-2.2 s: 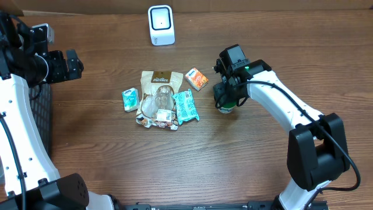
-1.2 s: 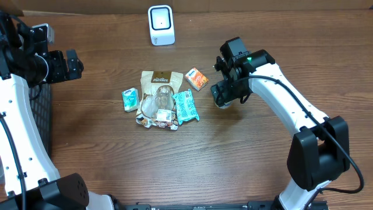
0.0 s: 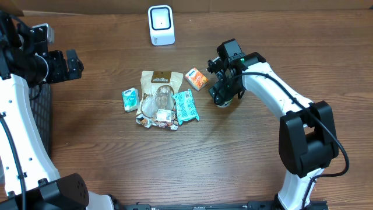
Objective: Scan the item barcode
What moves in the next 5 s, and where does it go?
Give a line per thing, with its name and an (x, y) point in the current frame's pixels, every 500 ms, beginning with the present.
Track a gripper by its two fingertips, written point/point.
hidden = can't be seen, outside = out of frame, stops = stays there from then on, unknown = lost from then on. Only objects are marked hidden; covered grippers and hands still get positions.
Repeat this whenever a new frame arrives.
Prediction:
jar with green lid: (225, 96) (226, 94) (226, 94) (218, 91) (199, 80) (189, 58) (189, 27) (190, 8) hidden (163, 1) (159, 5)
robot's right gripper: (216, 99)/(234, 85) (219, 99)/(233, 88) (218, 98)/(234, 86) (215, 97)/(227, 89) (191, 78)/(202, 74) (194, 65)/(200, 66) (188, 41)/(204, 38) (180, 11)/(198, 2) (166, 8)/outside (159, 16)/(169, 4) (160, 19)/(169, 7)

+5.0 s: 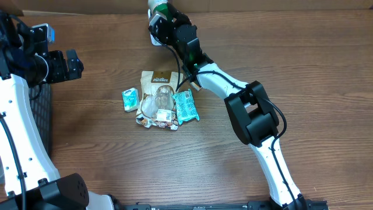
jar with green lid: (159, 5) (164, 3) hidden (247, 41) (261, 78) (267, 92) (270, 91) (272, 91) (274, 93) (277, 94) (277, 94)
robot's right gripper: (160, 19)/(169, 7) (161, 13)/(171, 1) (172, 2)/outside (247, 52)/(267, 53) (254, 80)/(271, 83) (261, 88)/(277, 93) (264, 88)/(280, 93) (264, 90)/(279, 95) (270, 90)/(286, 97) (268, 69)/(294, 80) (226, 45)/(250, 51)

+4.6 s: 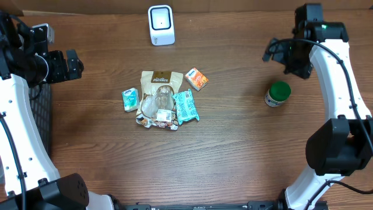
orange tissue pack: (196, 79) (196, 79) (196, 79) (196, 79) (196, 79) (196, 79) (199, 75) (199, 74) (196, 75) (192, 77) (187, 67)
robot's right gripper: (264, 60)/(290, 71) (219, 47)/(243, 52) (216, 59)/(239, 65) (200, 70)/(216, 72) (202, 76)/(209, 77) (189, 89)/(190, 89) (218, 62)/(219, 62) (198, 76)/(205, 80) (197, 78)/(202, 81) (199, 80)/(199, 80) (193, 69)/(193, 69)

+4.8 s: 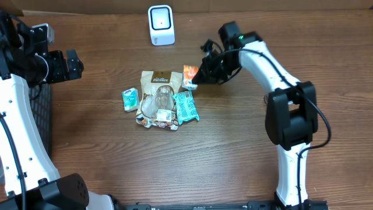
orange tissue pack: (190, 78) (182, 52) (174, 25) (167, 6) (160, 11) hidden hidden (236, 52) (248, 86) (251, 92) (251, 92)
robot's right gripper: (194, 81)/(194, 81) (183, 46)/(183, 46) outside (175, 16)/(175, 16) (168, 17)/(169, 17) (169, 24)/(169, 24) (185, 24)/(185, 24) (245, 63)/(245, 63) (238, 69)/(252, 71) (300, 28)/(318, 44) outside

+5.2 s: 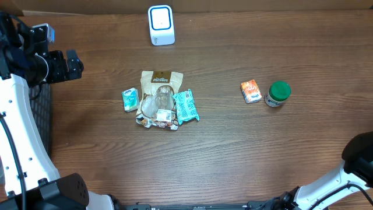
robot's right gripper: outside outside (283, 13)/(307, 29) (216, 44)/(245, 50) (216, 49)/(245, 52) (208, 47)/(235, 47) (208, 61)/(236, 58) (202, 81)/(228, 77) (201, 79)/(227, 75) (202, 75)/(228, 70) (210, 70)/(239, 64)

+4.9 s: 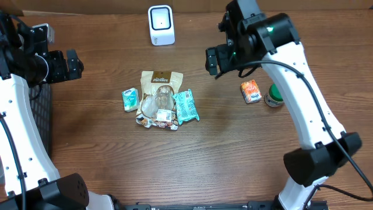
robot's right gripper: (209, 69)/(239, 63) (208, 70)/(237, 64) (205, 95)/(229, 91) (204, 95)/(228, 91) (204, 95)/(228, 91) (203, 95)/(228, 91) (203, 95)/(228, 91) (203, 94)/(228, 90) (203, 94)/(228, 90) (203, 83)/(229, 79) (198, 88)/(222, 86)

